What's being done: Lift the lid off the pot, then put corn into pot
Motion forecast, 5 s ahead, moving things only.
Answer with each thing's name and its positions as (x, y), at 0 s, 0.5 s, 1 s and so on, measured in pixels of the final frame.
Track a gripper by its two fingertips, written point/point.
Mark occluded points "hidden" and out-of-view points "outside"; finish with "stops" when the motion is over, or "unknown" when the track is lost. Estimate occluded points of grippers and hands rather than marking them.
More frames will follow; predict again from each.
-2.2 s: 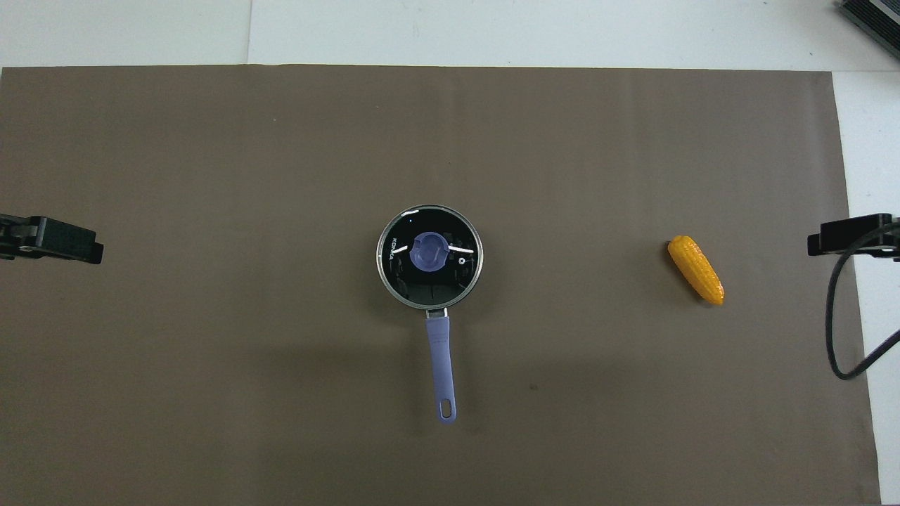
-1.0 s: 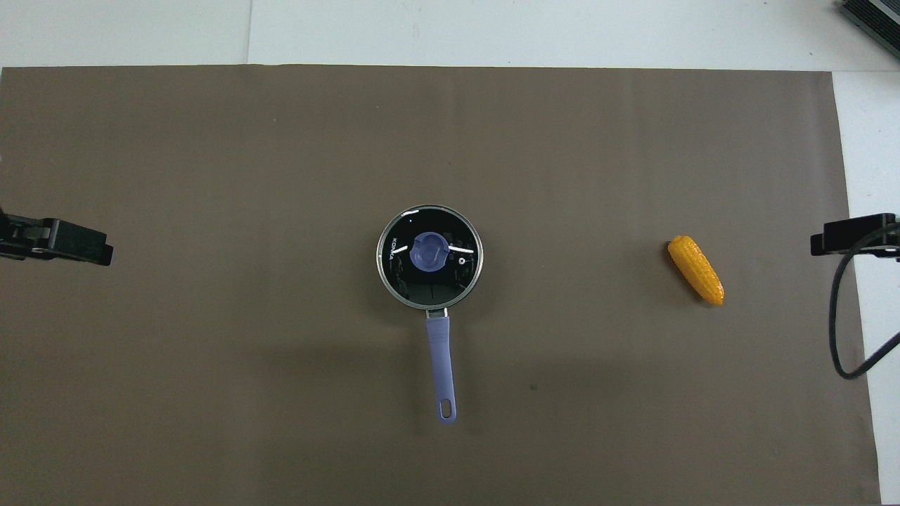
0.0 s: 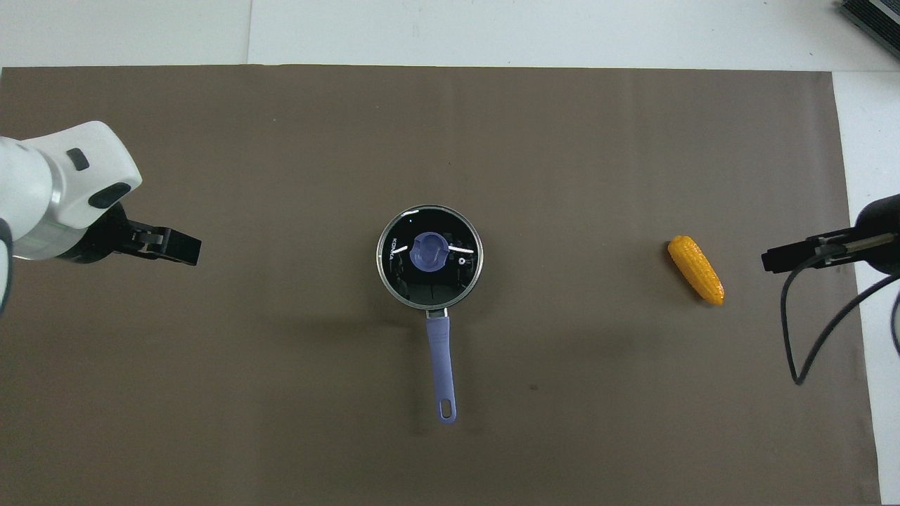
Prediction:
glass lid with blue knob: (429, 257) (429, 257) (429, 257) (429, 257) (429, 257) (429, 257) (428, 257) (424, 256) (398, 240) (319, 213) (215, 208)
yellow corn cob: (696, 270) (696, 270) (696, 270) (696, 270) (697, 268) (696, 267) (696, 266) (699, 262) (716, 240) (686, 240) (568, 250)
robot's left gripper: (191, 255)/(122, 244) (299, 245)/(238, 236) (385, 258)/(327, 251) (432, 255)/(373, 251) (449, 240)/(392, 236) (450, 242)/(395, 239) (447, 244)/(410, 242) (444, 242)/(410, 240) (420, 227)/(384, 227) (333, 195)/(295, 191) (219, 194)/(184, 184)
robot's right gripper: (835, 249)/(768, 262) (760, 232)/(716, 263) (727, 237)/(691, 269) (718, 245)/(687, 278) (700, 260)/(687, 274) (698, 260)/(685, 272) (698, 260)/(685, 272) (700, 257)/(687, 268) (724, 237)/(707, 246) (695, 235)/(675, 242) (566, 257)/(544, 260)

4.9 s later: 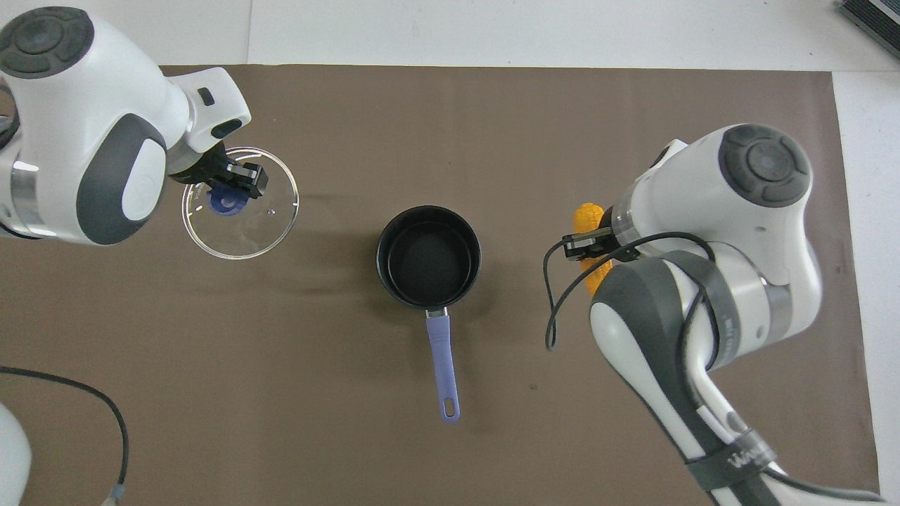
glass lid with blue knob: (240, 202) (149, 224) (141, 254) (153, 270) (163, 279) (166, 280) stops
yellow corn cob: (595, 249) (501, 254) (427, 265) stops
robot's left gripper: (252, 190)/(216, 181) (155, 213)/(122, 200) (143, 248)/(112, 235) (159, 263)/(129, 251) (168, 272)/(140, 260) (173, 272)/(145, 260) (177, 272)/(131, 253) (166, 245)/(116, 228) (163, 224)/(103, 220) (143, 225)/(76, 224) (117, 237)/(45, 237)
robot's right gripper: (601, 250)/(579, 254) (512, 258)/(490, 259) (432, 269)/(410, 269) (433, 259)/(413, 258) (434, 262)/(415, 261) (437, 264)/(415, 263) (447, 264)/(403, 262) (496, 236)/(440, 228) (635, 200)/(571, 190) (756, 217)/(679, 211) (857, 250)/(770, 238)

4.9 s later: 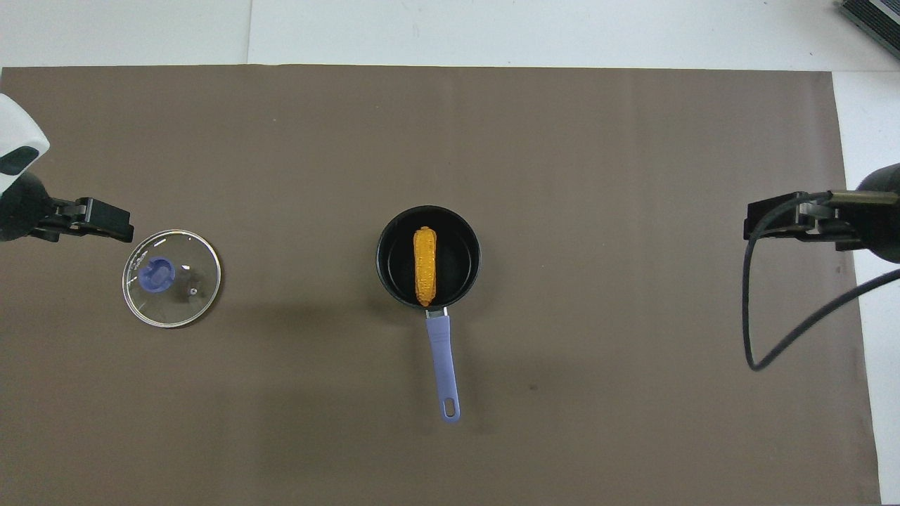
robot's left gripper: (124, 233)/(54, 233) (103, 245)/(27, 244) (91, 245)/(11, 243) (91, 245)/(12, 243) (84, 245)/(4, 244) stops
robot's right gripper: (834, 240)/(748, 230) (896, 257)/(813, 245) (899, 256)/(817, 251) outside/(832, 250) outside/(823, 254) outside/(827, 257) outside/(830, 259) stops

